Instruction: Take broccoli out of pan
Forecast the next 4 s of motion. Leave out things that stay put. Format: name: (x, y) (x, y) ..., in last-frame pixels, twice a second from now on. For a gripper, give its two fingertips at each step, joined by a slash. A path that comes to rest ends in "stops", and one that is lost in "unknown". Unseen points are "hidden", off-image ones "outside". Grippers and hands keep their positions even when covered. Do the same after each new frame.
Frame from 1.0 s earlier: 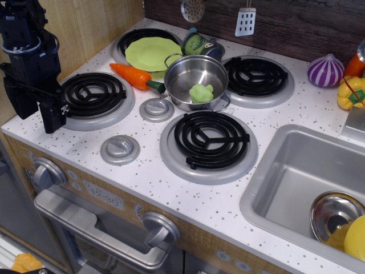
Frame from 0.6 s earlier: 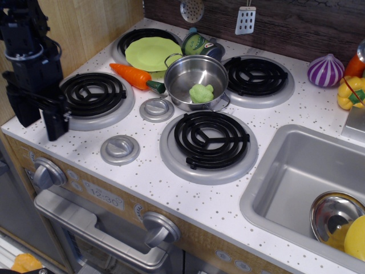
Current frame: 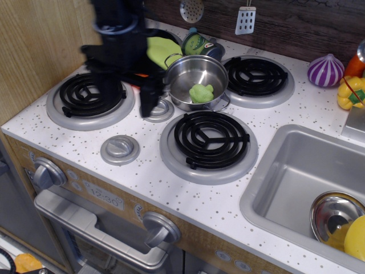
green toy broccoli: (201, 94) (201, 94) (199, 94) (198, 95) (196, 95) (194, 95) (184, 94) (180, 90) (179, 86)
small steel pan: (196, 82) (196, 82) (196, 83) (196, 83) (196, 83) (195, 83) (192, 84) (190, 83) (189, 83)
black robot gripper: (111, 107)/(145, 116) (151, 76)/(181, 90) (165, 76)/(192, 90) (179, 75)/(204, 90) (183, 80)/(207, 95) (184, 86)/(206, 100) (183, 89)/(196, 99) (182, 87)/(192, 95) (181, 83)/(191, 90)

